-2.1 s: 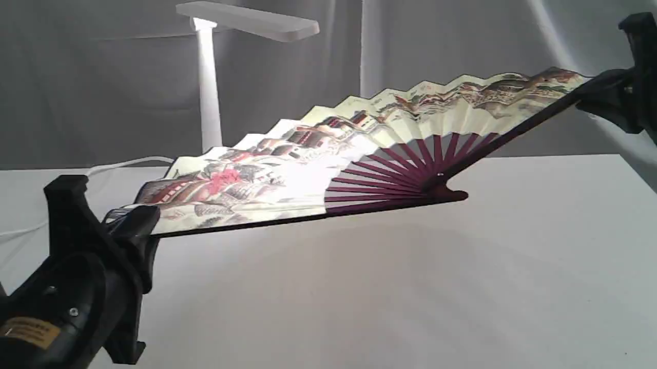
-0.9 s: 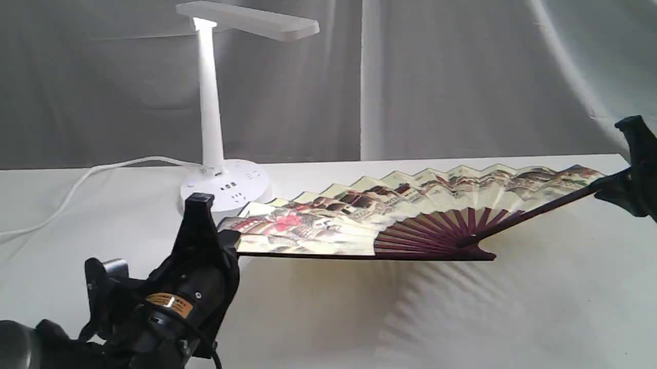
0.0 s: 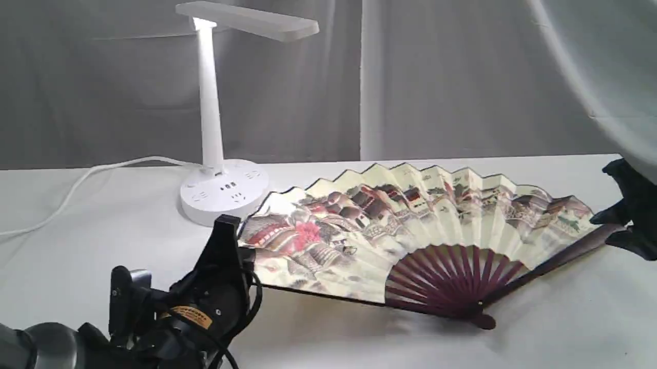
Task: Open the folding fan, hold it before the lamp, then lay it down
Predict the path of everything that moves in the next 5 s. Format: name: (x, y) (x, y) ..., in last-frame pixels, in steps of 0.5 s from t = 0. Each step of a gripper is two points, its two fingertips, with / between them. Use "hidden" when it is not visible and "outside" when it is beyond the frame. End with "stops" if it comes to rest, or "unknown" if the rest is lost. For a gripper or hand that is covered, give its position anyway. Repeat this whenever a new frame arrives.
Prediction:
robot's left gripper: (251, 274)/(253, 254) (235, 286)/(260, 243) (162, 267)/(204, 234) (111, 239)/(112, 239) (59, 299)/(59, 299) (10, 320)/(10, 320) outside outside outside outside outside
robot's right gripper: (594, 220)/(608, 239) (581, 226)/(611, 259) (563, 236)/(592, 264) (597, 227)/(610, 234) (568, 238)/(568, 238) (627, 261)/(627, 261) (656, 256)/(656, 256) outside outside outside outside

